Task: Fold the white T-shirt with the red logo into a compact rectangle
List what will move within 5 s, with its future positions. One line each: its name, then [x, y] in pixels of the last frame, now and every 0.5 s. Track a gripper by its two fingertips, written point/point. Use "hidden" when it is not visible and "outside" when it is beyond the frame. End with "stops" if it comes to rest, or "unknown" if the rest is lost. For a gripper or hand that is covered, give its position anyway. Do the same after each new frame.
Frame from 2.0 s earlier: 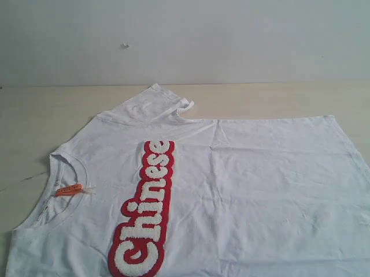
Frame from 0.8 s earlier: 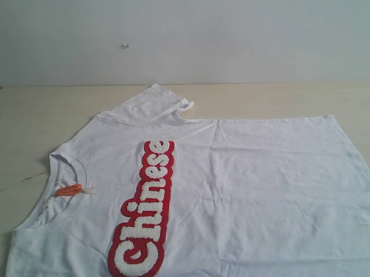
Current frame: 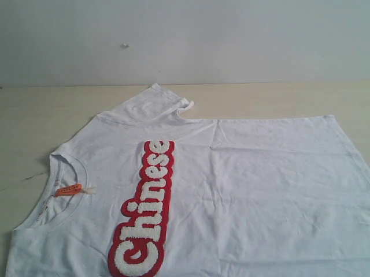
robot's left gripper: outside outside outside outside [26, 169]/[26, 169] [57, 142]/[57, 143] [45, 166]/[45, 166] [53, 157]/[53, 158] [64, 173]/[63, 174] [75, 171]/[74, 174] [80, 153]/[70, 195]
robot's right gripper: outside outside outside outside outside [345, 150]/[345, 150] [342, 156]/[342, 155] [344, 172]/[344, 172] [354, 184]/[354, 184] [356, 205]/[350, 168] [359, 212]/[349, 165]

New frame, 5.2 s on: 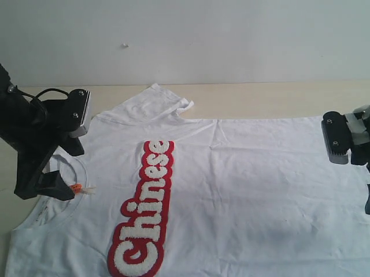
white T-shirt with red logo: [191, 197] [191, 197] [191, 197] [193, 197] [195, 197] [196, 196] [197, 193] [195, 185] [184, 177] [177, 138] [169, 118]
robot's left gripper: [81, 155]/[70, 197] [83, 163]/[72, 204] [83, 163]/[72, 204] [83, 163]/[72, 204] [85, 177]/[69, 218] [83, 184]/[70, 217] [77, 198]/[76, 200] [69, 138]/[69, 140] [54, 115]/[54, 118] [6, 64]/[7, 67] outside
robot's right gripper: outside/[358, 167] outside/[355, 164] outside/[365, 180] outside/[368, 193] [369, 209]/[369, 207] [369, 209]/[368, 207] [367, 203]/[367, 202] outside outside outside outside

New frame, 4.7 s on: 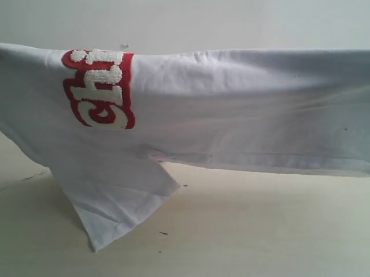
white T-shirt with red logo: [175, 119] [165, 117] [165, 185] [186, 207] [176, 234] [176, 220] [176, 215] [175, 216] [175, 216] [173, 206] [172, 200]
robot's left gripper: outside outside outside outside outside [37, 141]/[38, 143] [31, 115]/[56, 137] [19, 135]/[20, 135] [69, 187]/[69, 187] [77, 167]/[78, 167] [46, 153]/[61, 158]
robot's right gripper: outside outside outside outside outside [333, 164]/[334, 163] [314, 153]/[334, 131] [310, 153]/[311, 152] [300, 194]/[301, 194] [292, 180]/[292, 180] [293, 157]/[293, 157]

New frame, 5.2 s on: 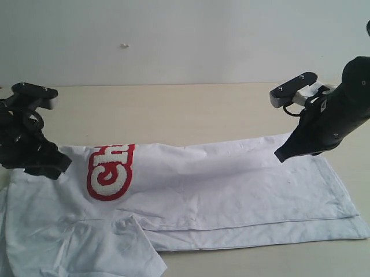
white T-shirt with red logo: [172, 200] [172, 200] [172, 200] [172, 200] [172, 200] [173, 200] [174, 198] [177, 195] stops
robot's left gripper: [45, 169]/[62, 175] [35, 270]/outside outside outside outside outside [68, 250]/[68, 254] [84, 177]/[84, 180] [115, 147]/[114, 167] [107, 160]/[107, 168] [107, 200]/[107, 201]
robot's right gripper: [297, 152]/[297, 152] [297, 156]/[297, 156] [294, 157]/[295, 157] [294, 157]/[294, 157] [294, 157]/[294, 157] [294, 157]/[294, 157] [295, 160]/[295, 160] [294, 160]/[295, 160] [293, 160]/[293, 160] stops

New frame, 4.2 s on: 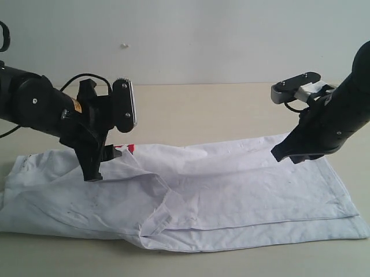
white T-shirt with red logo: [179, 193] [179, 193] [179, 193] [179, 193] [179, 193] [179, 193] [179, 193] [179, 194] [180, 194] [183, 195] [167, 191]
robot's left gripper: [119, 126]/[121, 157] [103, 178]/[103, 179] [113, 204]/[113, 204] [126, 163]/[126, 164] [93, 141]/[93, 142] [5, 162]/[10, 160] outside/[21, 188] [19, 210]/[40, 194] [35, 198]/[50, 180] [46, 205]/[52, 198] [23, 189]/[26, 187]

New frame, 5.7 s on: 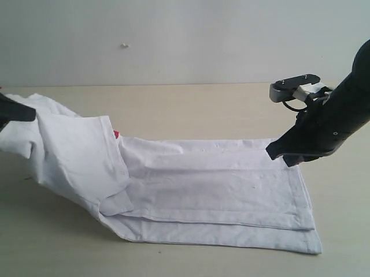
white T-shirt with red logo: [162, 178] [197, 172] [223, 191] [232, 197] [232, 197] [232, 197] [233, 196] [237, 191] stops
robot's left gripper: [35, 119]/[37, 116] [120, 98]/[122, 96] [246, 147]/[251, 147] [225, 160]/[257, 169] [203, 185]/[226, 194] [202, 197]/[225, 206] [204, 197]/[227, 205] [202, 197]/[225, 206] [200, 204]/[223, 213] [192, 182]/[214, 190] [194, 148]/[214, 154]
robot's right gripper: [286, 162]/[286, 162] [322, 149]/[322, 149] [345, 151]/[345, 151] [323, 155]/[323, 155] [295, 176]/[304, 176] [295, 180]/[321, 178] [297, 181]/[307, 181] [287, 147]/[289, 147] [282, 144]/[284, 144] [300, 163]/[314, 161] [283, 131]/[300, 130]

